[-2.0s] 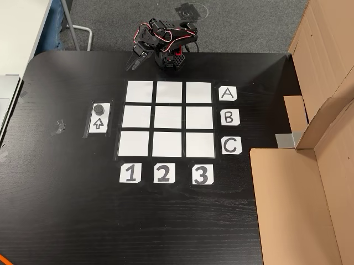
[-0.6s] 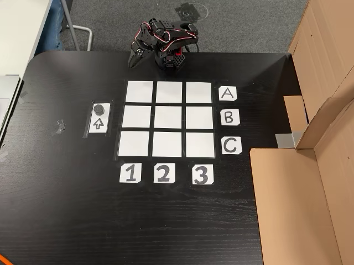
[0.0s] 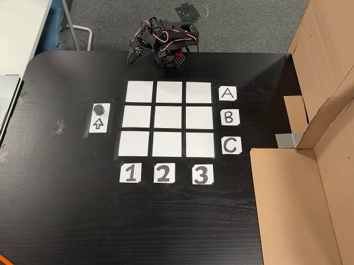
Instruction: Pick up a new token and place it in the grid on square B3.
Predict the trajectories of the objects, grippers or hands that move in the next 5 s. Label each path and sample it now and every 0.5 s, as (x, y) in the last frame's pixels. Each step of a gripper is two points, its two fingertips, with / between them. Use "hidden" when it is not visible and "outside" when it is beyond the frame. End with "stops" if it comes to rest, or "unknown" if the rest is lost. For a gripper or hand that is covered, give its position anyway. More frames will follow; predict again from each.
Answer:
gripper: (123, 64)/(123, 64) (119, 57)/(119, 57) (115, 51)/(115, 51) (99, 54)/(99, 54) (88, 60)/(96, 61) (85, 76)/(93, 75) (93, 93)/(101, 89) (97, 102)/(106, 96) (97, 106)/(106, 98) (96, 110)/(105, 102) (99, 112)/(104, 107)

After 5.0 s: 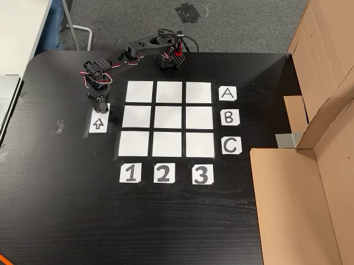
dark octagonal token: (103, 108) (101, 105) (93, 94) (114, 101) (142, 113) (171, 116) (195, 116) (200, 118) stops
gripper: (99, 112)/(104, 107) (97, 109)/(101, 105) (88, 98)/(94, 94) (110, 107)/(114, 102) (141, 119)/(142, 113) (174, 122)/(173, 116) (195, 121)/(192, 115) (200, 123)/(197, 117) (201, 124)/(197, 116) (204, 121)/(197, 109) (211, 108)/(202, 98)

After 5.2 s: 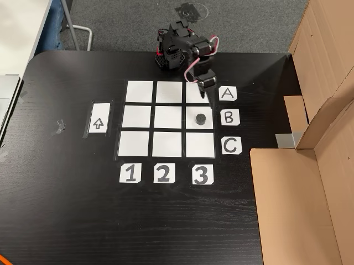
gripper: (209, 104)/(200, 95) (179, 99)/(174, 91) (128, 86)/(130, 78) (100, 64)/(108, 59) (108, 65)/(116, 61) (112, 70)/(120, 66) (121, 66)/(128, 64) (121, 65)/(127, 65) (120, 64)/(120, 64) stops

